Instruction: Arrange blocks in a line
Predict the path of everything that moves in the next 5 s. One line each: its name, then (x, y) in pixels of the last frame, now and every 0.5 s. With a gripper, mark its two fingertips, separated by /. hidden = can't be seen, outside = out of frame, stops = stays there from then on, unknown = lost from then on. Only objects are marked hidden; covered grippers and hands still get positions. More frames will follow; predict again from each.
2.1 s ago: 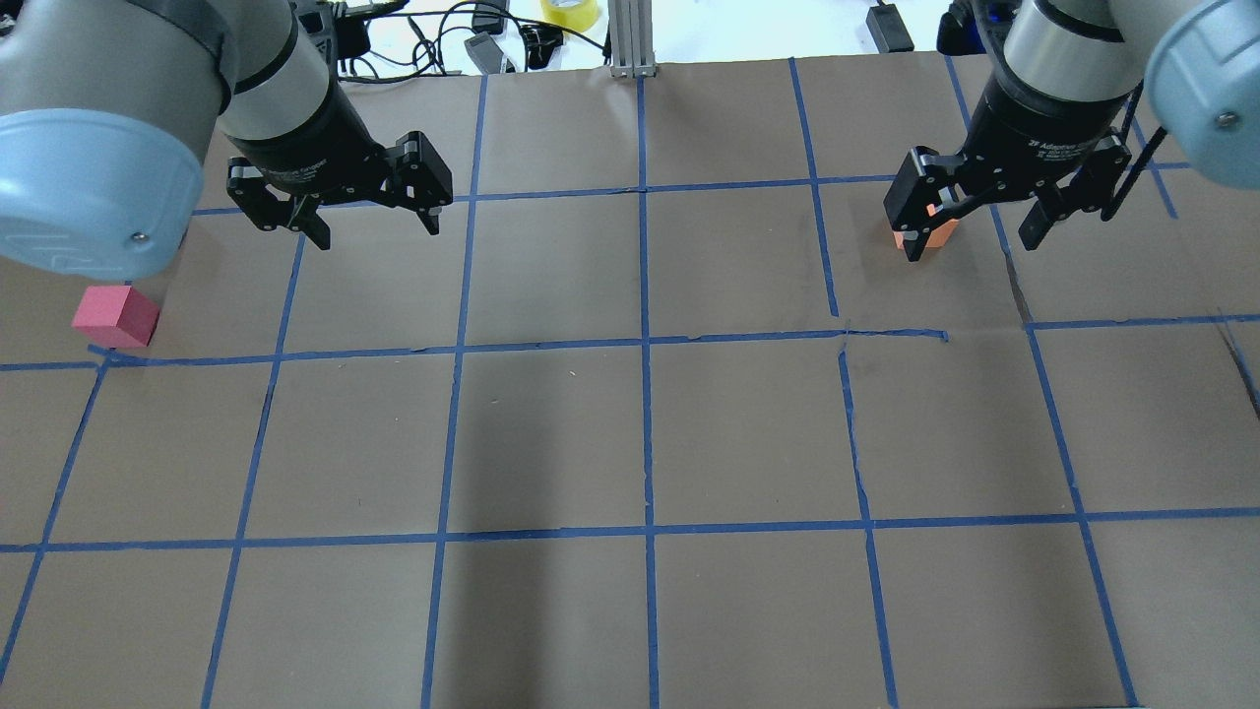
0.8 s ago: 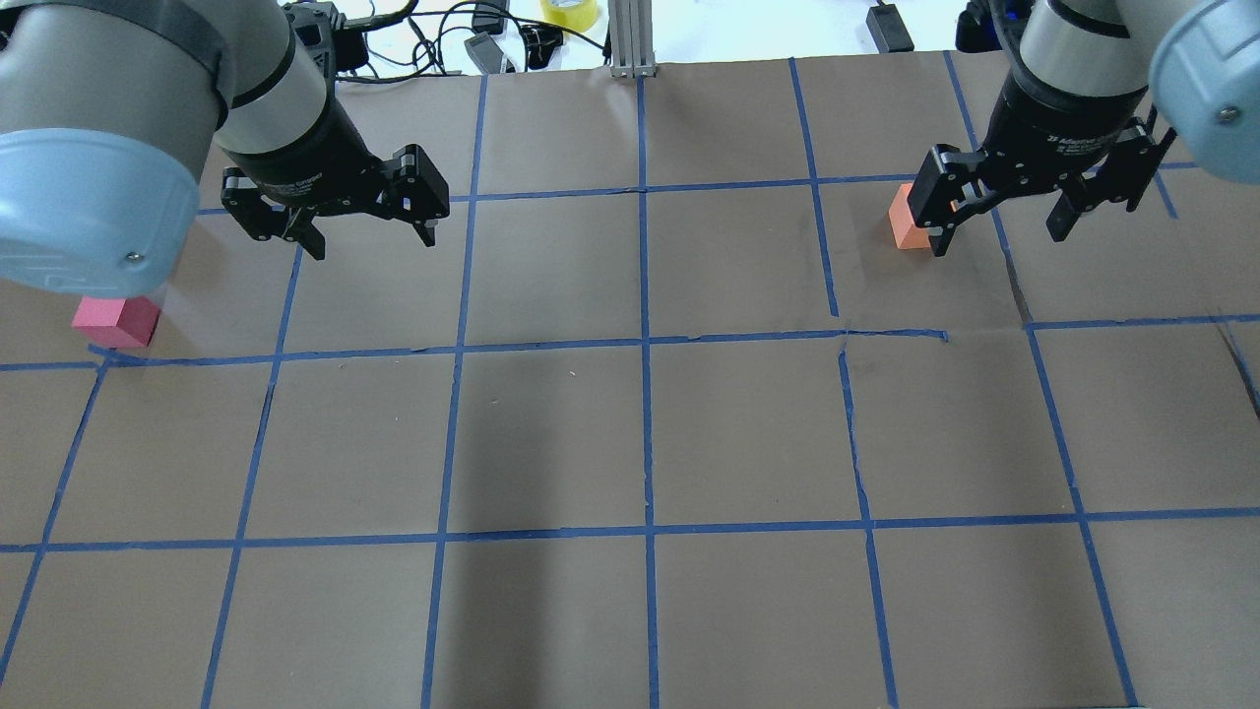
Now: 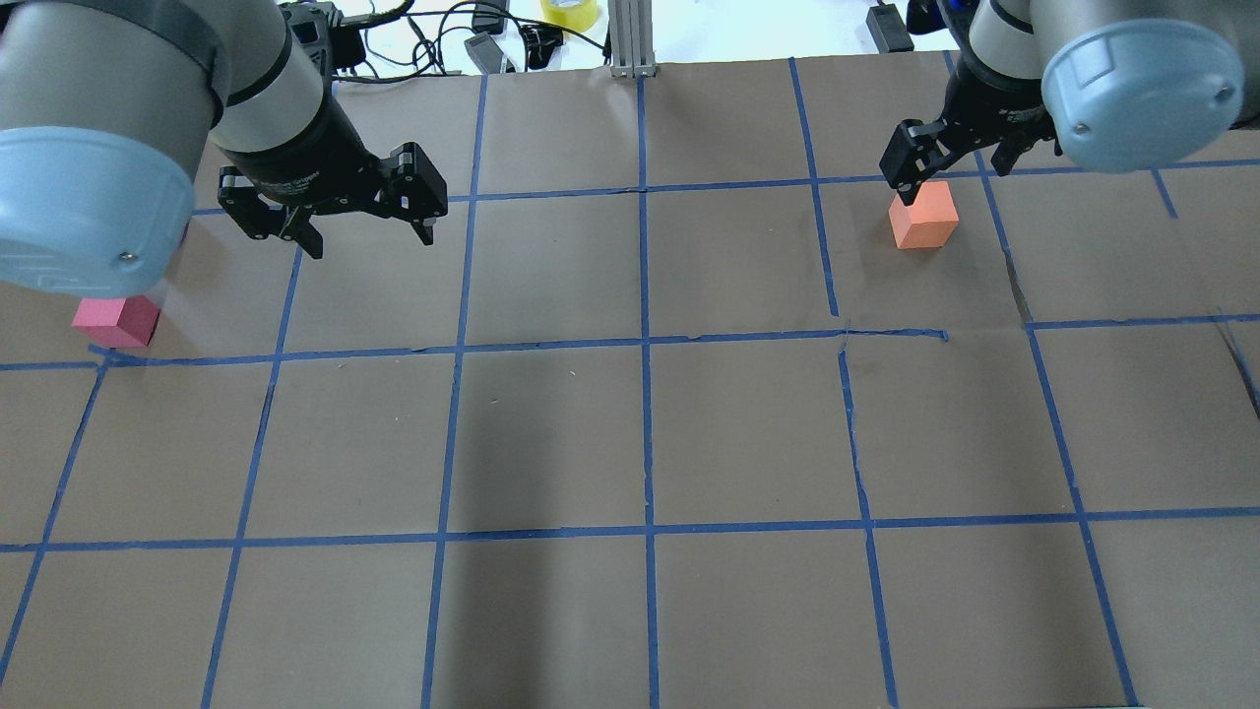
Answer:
orange block: (923, 215) (923, 215) (923, 215) (923, 215) (920, 207) (855, 183) (743, 191) (619, 228) (599, 237) stops
robot's left gripper: (325, 250)/(425, 236) (324, 252)/(425, 238) (324, 252)/(424, 238) (324, 250)/(424, 236) (323, 250)/(423, 236) (322, 249)/(422, 235) (318, 248)/(419, 233) (319, 249)/(420, 235) (320, 249)/(420, 235) (330, 254)/(429, 241) (373, 227)/(461, 220)
robot's right gripper: (910, 194)/(990, 164) (923, 195)/(990, 167) (902, 193)/(967, 176) (899, 196)/(962, 184) (907, 190)/(947, 183) (834, 163)/(875, 159) (685, 181)/(723, 180) (590, 212)/(626, 211) (579, 219)/(623, 217) (599, 180)/(672, 178) (658, 165)/(738, 165)

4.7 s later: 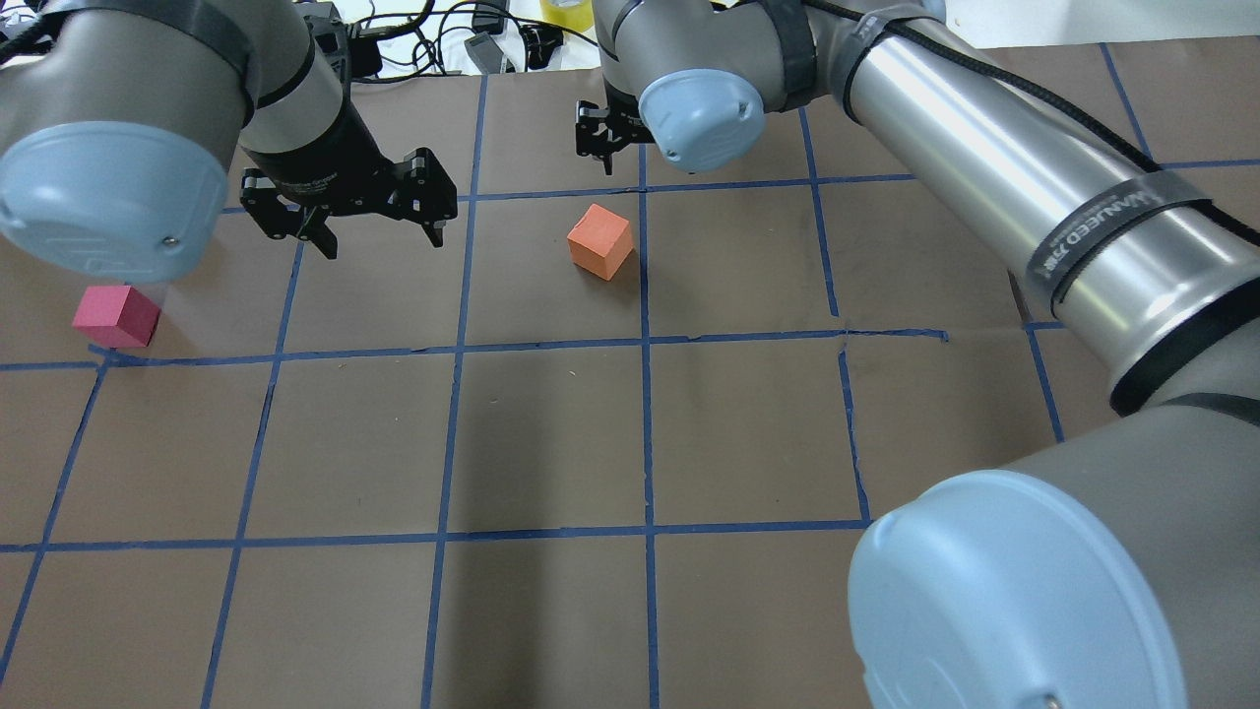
orange block: (601, 240) (601, 240) (601, 240) (601, 240) (601, 240) (601, 240) (601, 240) (601, 242) (583, 235) (494, 203) (357, 198)
robot's left gripper: (340, 250)/(436, 238) (397, 219)/(480, 215) (471, 227)/(541, 239) (532, 231)/(592, 259) (561, 226)/(616, 257) (569, 229)/(621, 261) (574, 227)/(624, 260) (583, 233)/(622, 259) (580, 233)/(609, 252) (482, 195)/(518, 206) (335, 196)/(374, 198)
robot's right gripper: (617, 167)/(692, 166) (686, 162)/(771, 162) (774, 218)/(880, 222) (847, 191)/(953, 199) (906, 184)/(1014, 190) (911, 205)/(1023, 213) (895, 206)/(1009, 213) (894, 210)/(1008, 217) (897, 206)/(1012, 213) (896, 190)/(1012, 198) (900, 192)/(1017, 200)

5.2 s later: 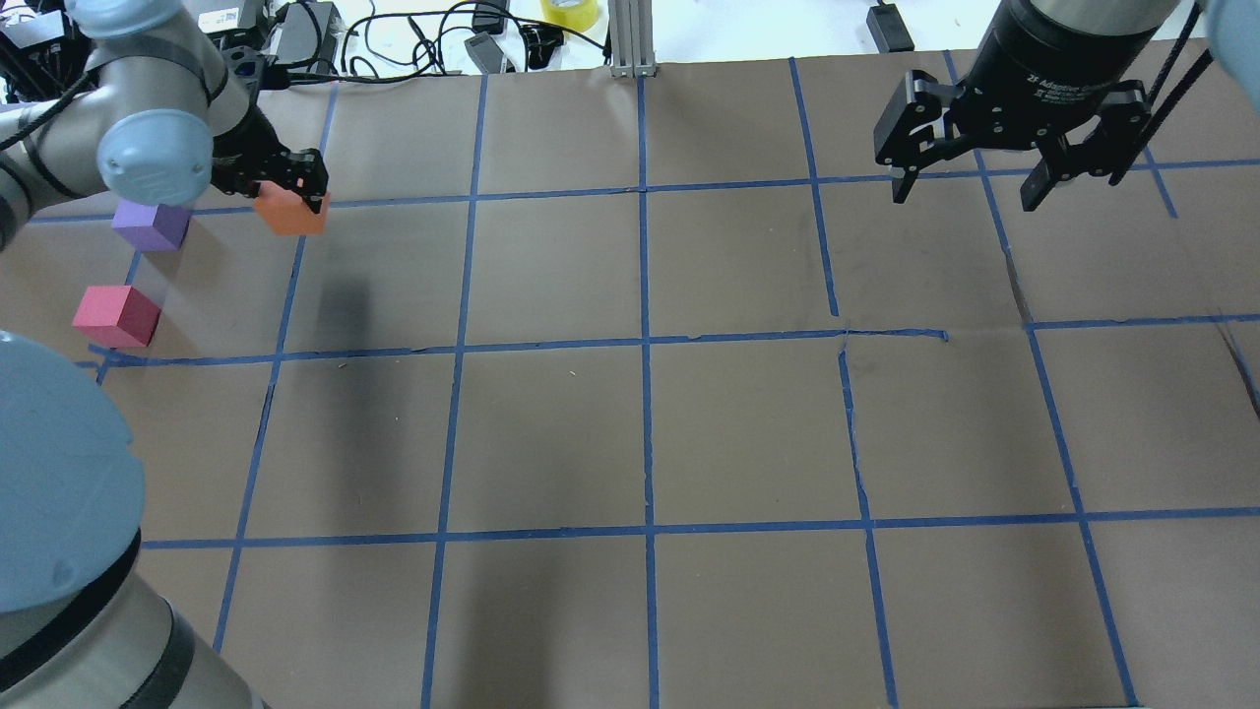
orange block: (289, 203) (184, 217) (87, 230) (87, 230) (98, 237) (110, 245) (120, 252) (127, 254) (134, 258) stops
robot's left gripper: (277, 206)/(316, 206) (144, 229)/(185, 229) (70, 234)/(111, 233) (73, 232)/(111, 232) (84, 239)/(121, 240) (93, 248)/(130, 248) (103, 255)/(138, 255) (113, 258)/(148, 259) (118, 261)/(153, 262) stops
robot's right gripper: (902, 193)/(1020, 201) (902, 199)/(1019, 207) (899, 203)/(1016, 211) (901, 218)/(1017, 225) (915, 229)/(1033, 233) (911, 233)/(1027, 238) (909, 247)/(1022, 250) (911, 248)/(1024, 251) (911, 249)/(1023, 251) (912, 250)/(1025, 252) (925, 251)/(1039, 251)

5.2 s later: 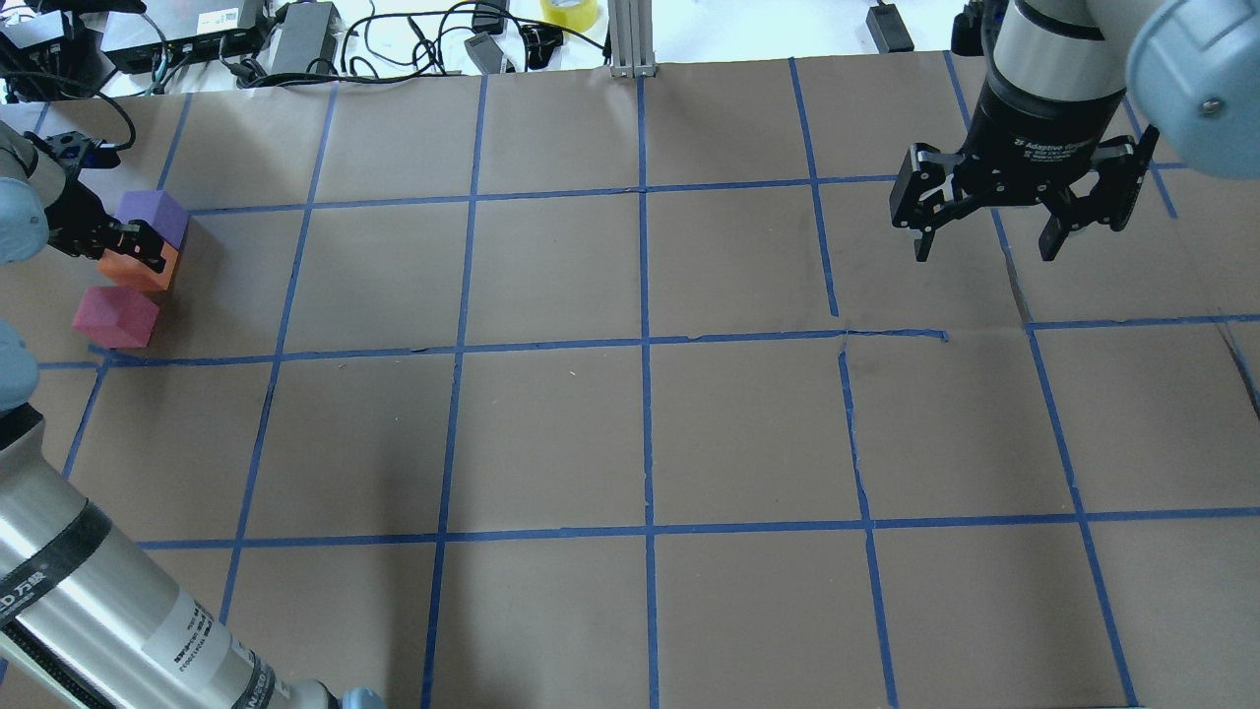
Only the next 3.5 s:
robot's left gripper: (124, 265)/(159, 266) (103, 259)/(163, 261) (47, 229)/(115, 231) outside/(25, 186) outside (35, 160)/(142, 156) (244, 167)/(349, 150) (273, 191)/(378, 171)
robot's right gripper: (925, 252)/(1040, 251) (926, 250)/(1041, 250) (921, 251)/(1035, 251) (920, 252)/(1034, 252) (919, 235)/(1038, 236) (904, 214)/(1020, 213) stops

